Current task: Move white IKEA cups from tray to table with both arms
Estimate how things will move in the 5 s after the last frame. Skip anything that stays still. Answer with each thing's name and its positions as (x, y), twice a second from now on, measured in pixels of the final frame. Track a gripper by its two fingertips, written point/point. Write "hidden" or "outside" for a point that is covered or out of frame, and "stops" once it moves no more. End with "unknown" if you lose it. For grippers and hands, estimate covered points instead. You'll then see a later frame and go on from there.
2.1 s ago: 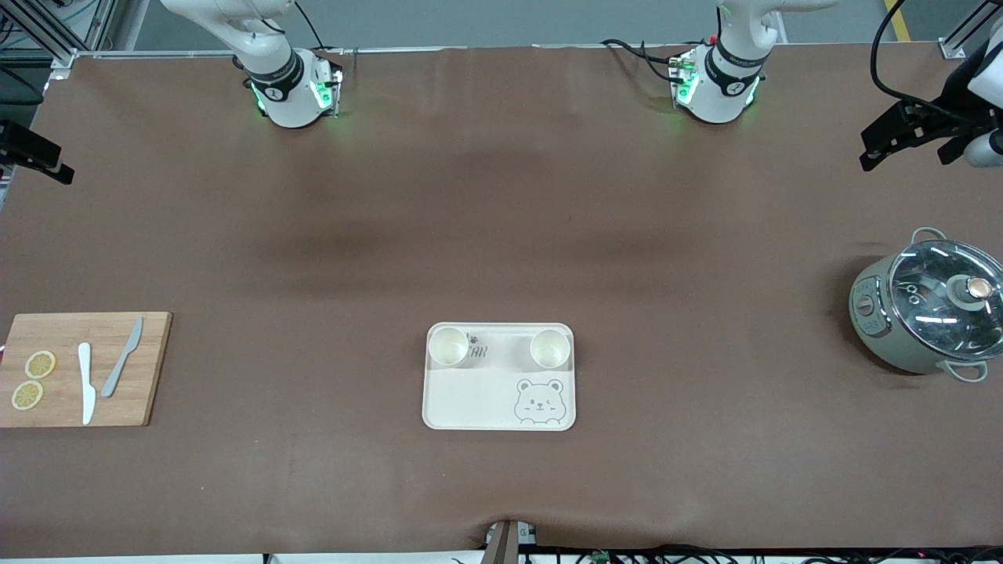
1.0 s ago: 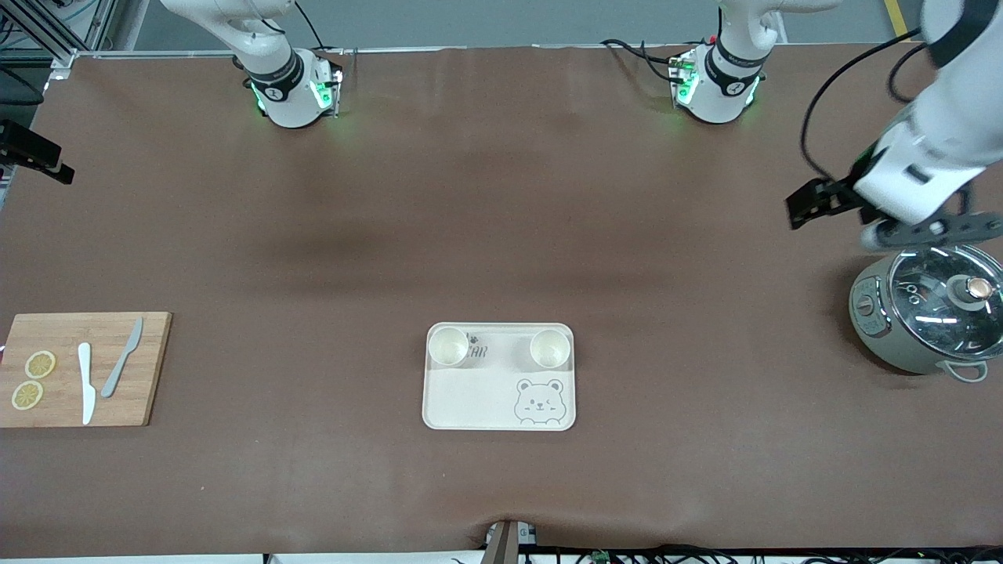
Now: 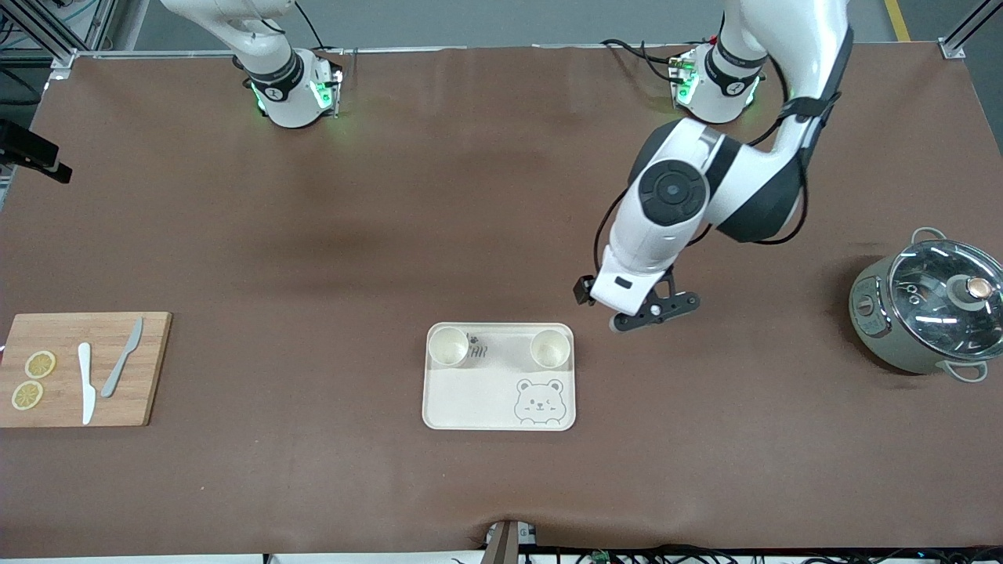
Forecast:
white cup: (550, 348) (550, 348) (550, 348) (550, 351) (578, 357) (666, 355) (722, 350) (727, 341) stops
robot's left gripper: (590, 301)/(638, 287) (557, 341)/(596, 324) (561, 346)/(577, 339) (563, 350)/(564, 349) (584, 355)/(585, 354) (689, 346)/(690, 345) (733, 342)/(734, 340) (733, 329)/(734, 328) (740, 336)/(748, 322) (767, 351)/(788, 313) (793, 352)/(829, 319)
robot's right gripper: (1, 176)/(67, 177) (1, 176)/(67, 177) (1, 176)/(68, 177) (32, 203)/(93, 203) (66, 216)/(125, 212) (189, 301)/(237, 293) (282, 339)/(324, 346) (362, 339)/(401, 354) (406, 339)/(444, 356) (431, 336)/(453, 345) (437, 344)/(439, 344)

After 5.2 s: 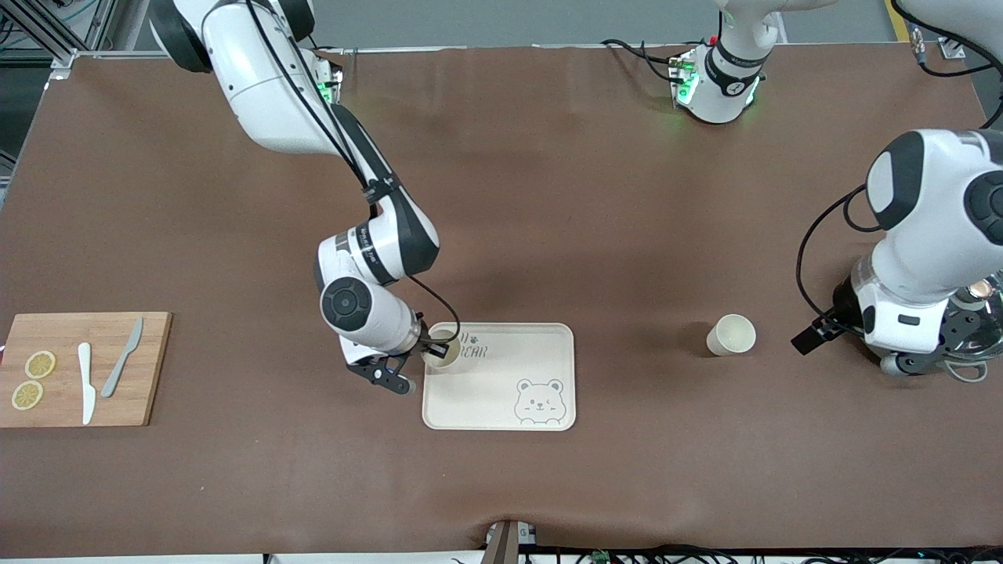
white cup: (440, 348) (375, 348) (280, 295) (223, 268) stops
robot's left gripper: (800, 347)/(842, 318) (829, 308)/(883, 287) (857, 282)/(917, 264) (874, 261)/(938, 242) (849, 229)/(918, 218) (830, 210)/(896, 202) (844, 209)/(911, 205) (855, 211)/(923, 204) (864, 210)/(931, 202) (868, 201)/(934, 193) (868, 193)/(936, 185)
robot's right gripper: (430, 346)/(431, 347) (361, 345)/(363, 346) (268, 298)/(269, 298) (207, 272)/(208, 272) (201, 270)/(202, 270) (210, 271)/(212, 271) (194, 269)/(223, 264) (140, 288)/(184, 281) (89, 298)/(143, 288) (53, 242)/(113, 240) (13, 187)/(80, 187)

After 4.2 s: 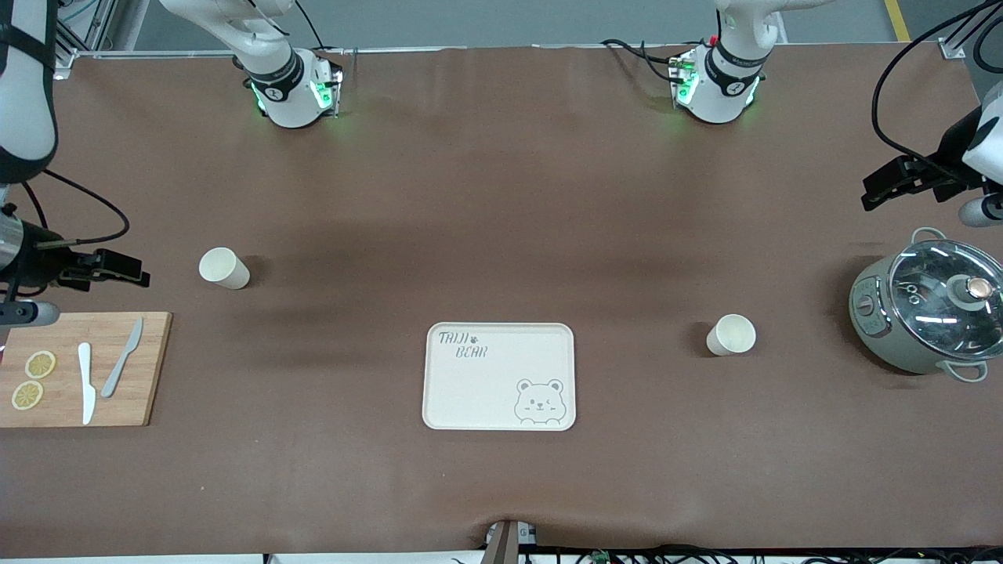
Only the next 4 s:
robot's left gripper: (867, 205)/(933, 197) (868, 199)/(934, 190) (871, 190)/(939, 181) (872, 191)/(941, 183) (871, 188)/(940, 180) (874, 186)/(944, 178) (881, 183)/(952, 175) (879, 179)/(950, 171) (875, 179)/(945, 171)
robot's right gripper: (90, 286)/(145, 281) (35, 214)/(96, 211) (15, 188)/(82, 189) (19, 190)/(85, 190) (12, 186)/(77, 188) stops

